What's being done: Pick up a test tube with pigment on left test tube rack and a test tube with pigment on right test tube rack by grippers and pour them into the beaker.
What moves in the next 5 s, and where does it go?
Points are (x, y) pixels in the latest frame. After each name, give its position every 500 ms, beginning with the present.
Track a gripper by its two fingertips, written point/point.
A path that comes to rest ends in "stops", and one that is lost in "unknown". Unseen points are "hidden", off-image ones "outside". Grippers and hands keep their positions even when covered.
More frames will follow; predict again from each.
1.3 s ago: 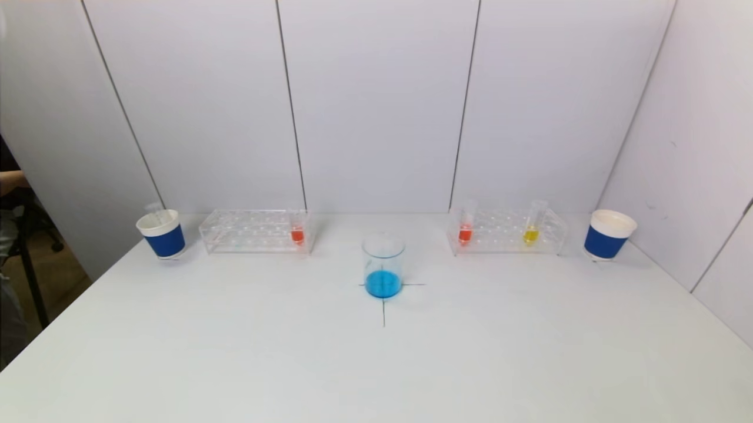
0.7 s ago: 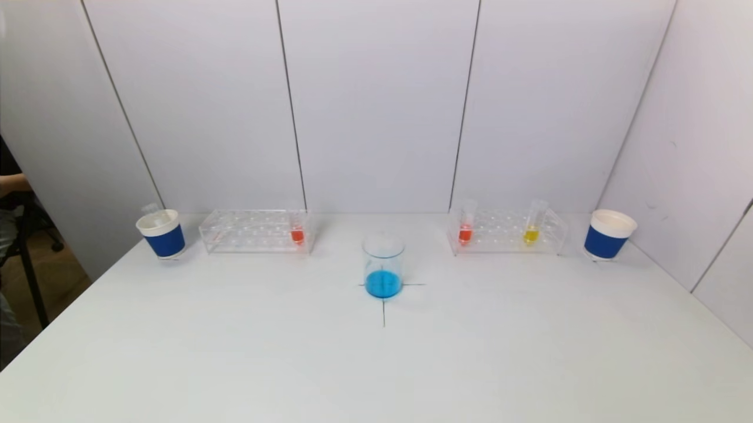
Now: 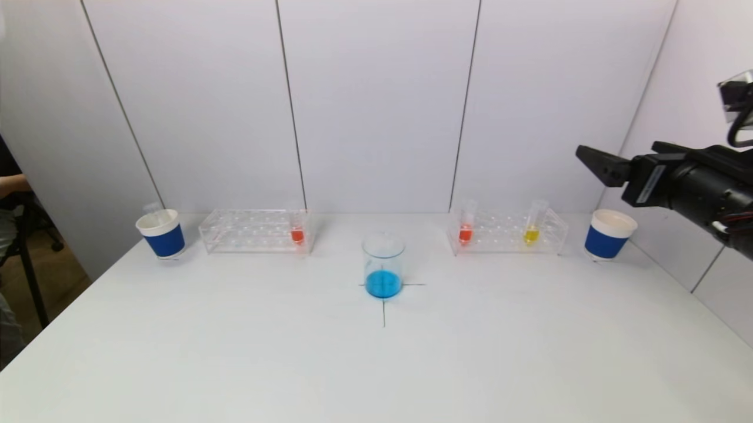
robot's right gripper: (593, 141)/(666, 143) (507, 172)/(566, 172) (481, 194)/(533, 195) (469, 204)/(518, 205) (459, 210)/(506, 210) (456, 209)/(502, 211) (453, 207)/(498, 208) stops

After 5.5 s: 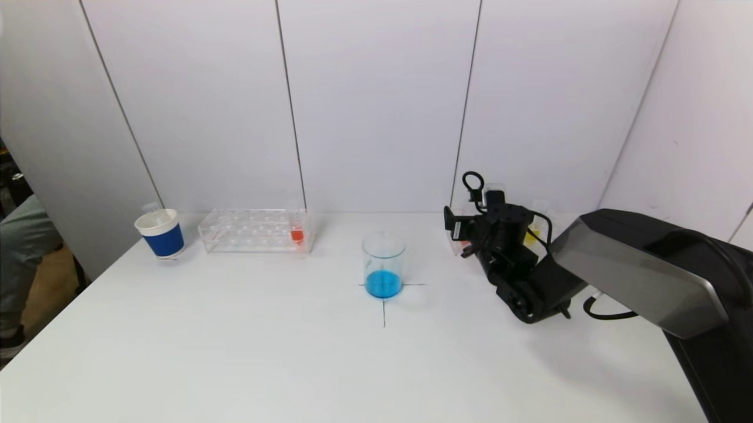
test tube with red liquid: (467, 223) (467, 223) (468, 223) (469, 221) (473, 210) (479, 191) (482, 173) (476, 163) (461, 162) (431, 175) (405, 194)
robot's right gripper: (451, 204)/(493, 206) (465, 205)/(478, 205) (466, 205)/(477, 205) (466, 203)/(478, 204) (470, 192)/(481, 192) (473, 171)/(486, 171) (478, 150)/(492, 149) (472, 139)/(485, 135) (450, 143)/(462, 136) (414, 158)/(424, 148) (384, 182)/(390, 169)

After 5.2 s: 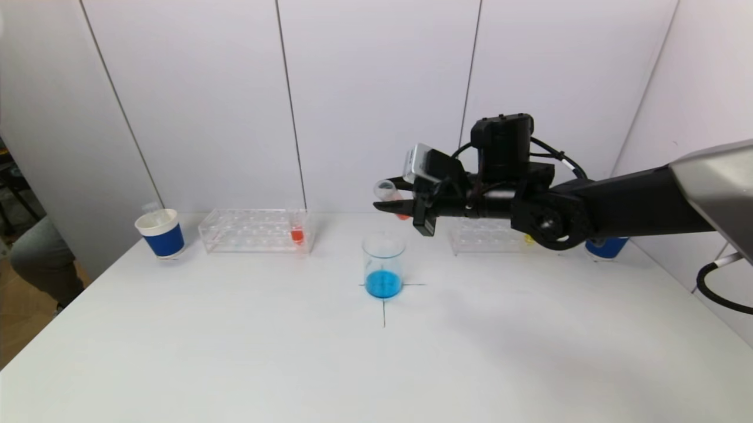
robot's right gripper: (377, 194)/(381, 180) (371, 208)/(373, 192) (378, 204)/(378, 190) (381, 195)/(381, 182) (377, 203)/(377, 189) (377, 200)/(376, 187) (379, 200)/(379, 187) stops

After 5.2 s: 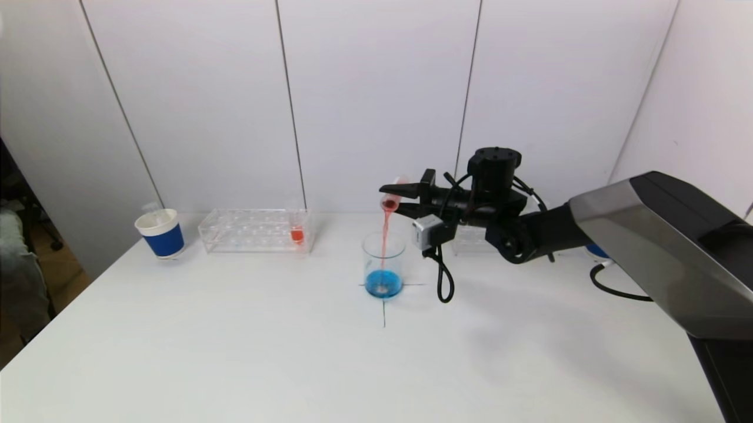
test tube with red liquid: (394, 194) (394, 193) (393, 190) (391, 187) (392, 185) (397, 175) (411, 150) (430, 124) (475, 89) (566, 67) (629, 76)
robot's right gripper: (383, 196)/(382, 184) (383, 195)/(382, 184) (381, 192)/(380, 181) (380, 190)/(379, 179) (381, 187)/(379, 177) (384, 176)/(386, 163) (394, 148)/(400, 135) (408, 111)/(420, 102) (462, 75)/(476, 69) (555, 43)/(572, 41) (632, 45)/(651, 45)

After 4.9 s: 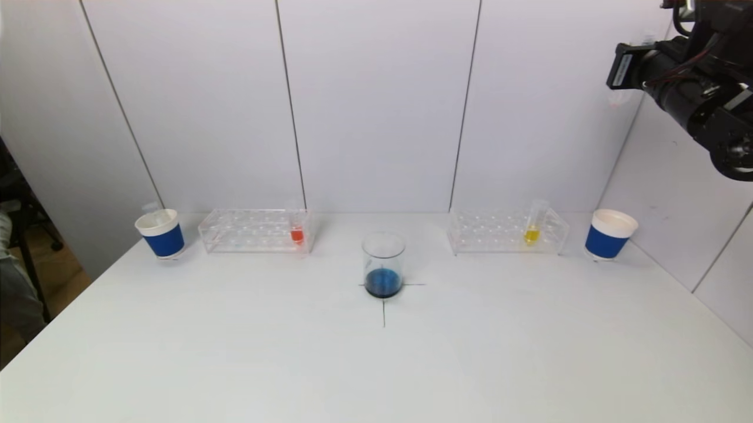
test tube with red liquid: (626, 72) (648, 101) (636, 145) (626, 176) (620, 192) (616, 201) (612, 208) (609, 210) (611, 210) (608, 217) (603, 226)
robot's right gripper: (624, 43)/(642, 43) (658, 72)/(676, 74) (641, 120)/(658, 123) (636, 159)/(652, 162) (628, 171)/(643, 174) (627, 178)/(641, 181) (620, 187)/(634, 190) (619, 190)/(633, 193) (620, 189)/(636, 192) (608, 185)/(655, 195) (610, 175)/(667, 187)

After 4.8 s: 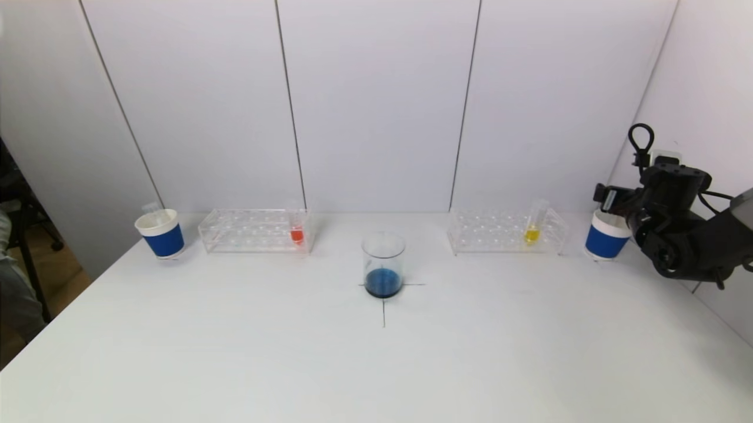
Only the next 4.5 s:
robot's right gripper: (606, 182)/(661, 194) (620, 156)/(682, 168) (637, 136)/(712, 148) (695, 160)/outside outside outside outside outside outside outside

